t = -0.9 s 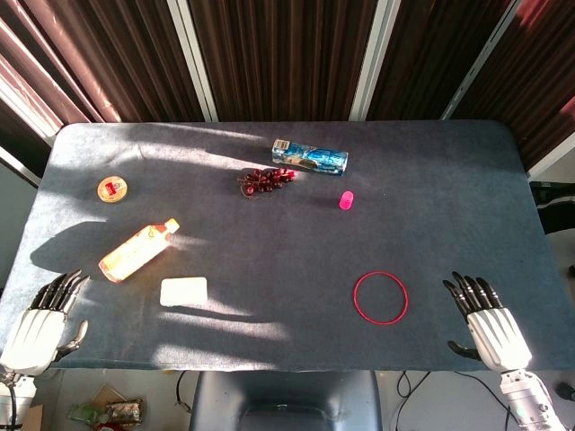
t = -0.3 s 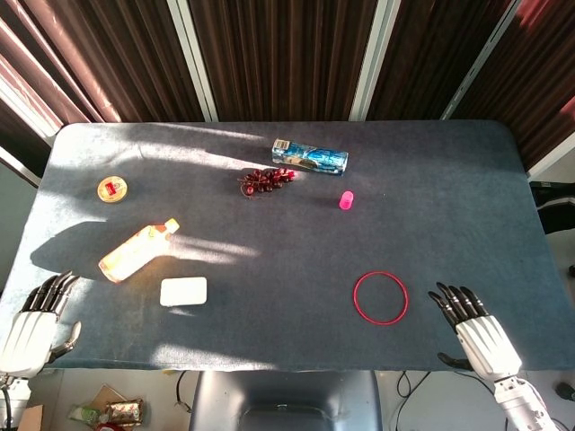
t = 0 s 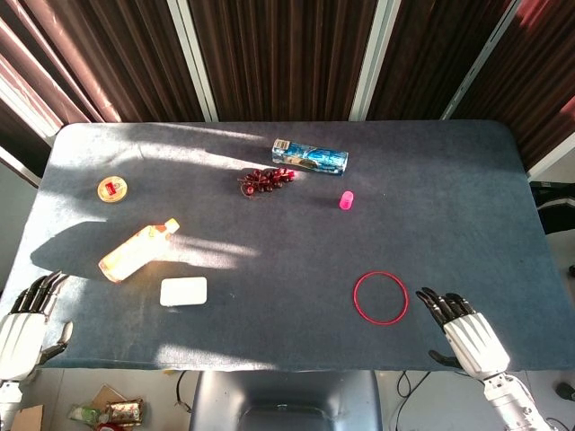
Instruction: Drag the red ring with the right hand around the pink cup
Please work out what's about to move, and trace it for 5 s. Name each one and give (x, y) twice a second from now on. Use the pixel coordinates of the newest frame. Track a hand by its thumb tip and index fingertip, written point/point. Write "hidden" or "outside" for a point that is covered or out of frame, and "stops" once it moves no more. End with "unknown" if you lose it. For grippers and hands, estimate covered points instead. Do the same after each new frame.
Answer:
red ring: (380, 297) (380, 297) (380, 297) (380, 297) (380, 296) (381, 293) (385, 277) (385, 234) (361, 212) (351, 206) (356, 209)
right robot hand: (429, 351)/(417, 292) (417, 331)/(411, 310) (398, 330)/(394, 314) (392, 325)/(388, 317) (391, 322)/(388, 317) (392, 319)/(390, 314) (395, 302)/(393, 298) (393, 261)/(393, 257) (368, 237)/(368, 233) (357, 228)/(357, 224) (359, 238)/(358, 222)

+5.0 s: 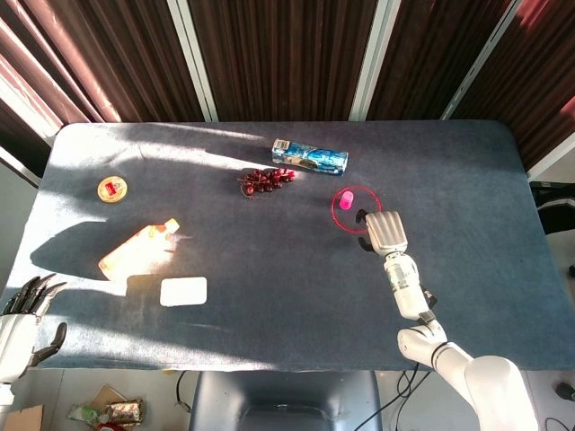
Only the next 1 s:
right robot hand: (359, 238)/(358, 222) (357, 245)/(355, 204) (397, 280)/(394, 225)

